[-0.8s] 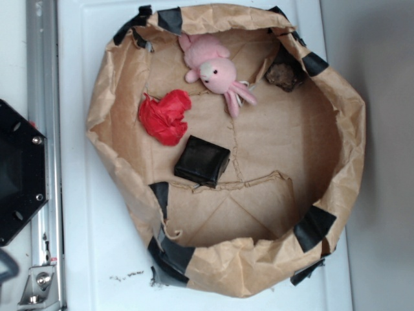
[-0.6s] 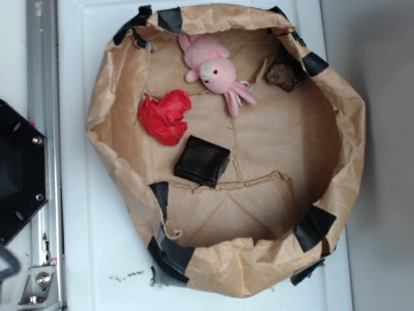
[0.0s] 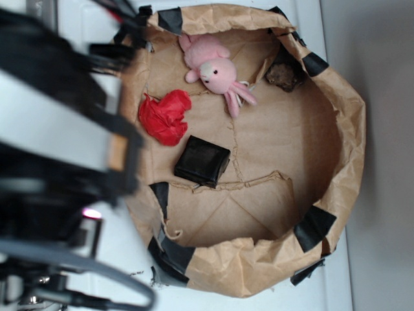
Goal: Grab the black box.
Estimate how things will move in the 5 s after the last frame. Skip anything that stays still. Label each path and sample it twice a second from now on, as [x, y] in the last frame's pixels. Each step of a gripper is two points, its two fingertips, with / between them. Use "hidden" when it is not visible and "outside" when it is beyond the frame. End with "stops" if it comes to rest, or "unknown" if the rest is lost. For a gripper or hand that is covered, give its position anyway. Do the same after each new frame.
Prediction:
robot's right gripper: [100, 158]/[75, 258] [209, 164]/[167, 236] [229, 139]/[190, 192] [231, 133]/[192, 185] [246, 118]/[206, 176] [248, 114]/[210, 166] [223, 141]/[182, 184] [211, 150]/[166, 193] [219, 146]/[176, 189] [225, 144]/[186, 190] [226, 149]/[193, 197]

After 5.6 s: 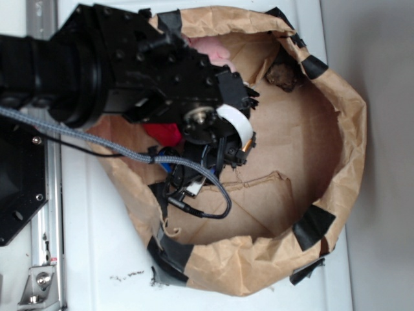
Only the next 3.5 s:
black box: [202, 161] hidden hidden hidden hidden hidden [222, 146] [212, 144]
robot's right gripper: [228, 153]/[197, 200] [227, 153]/[196, 199] [217, 169]/[182, 213] [203, 185]/[165, 224] [203, 186]/[168, 223] [214, 182]/[184, 219] [236, 167]/[215, 202] [236, 151]/[214, 193]

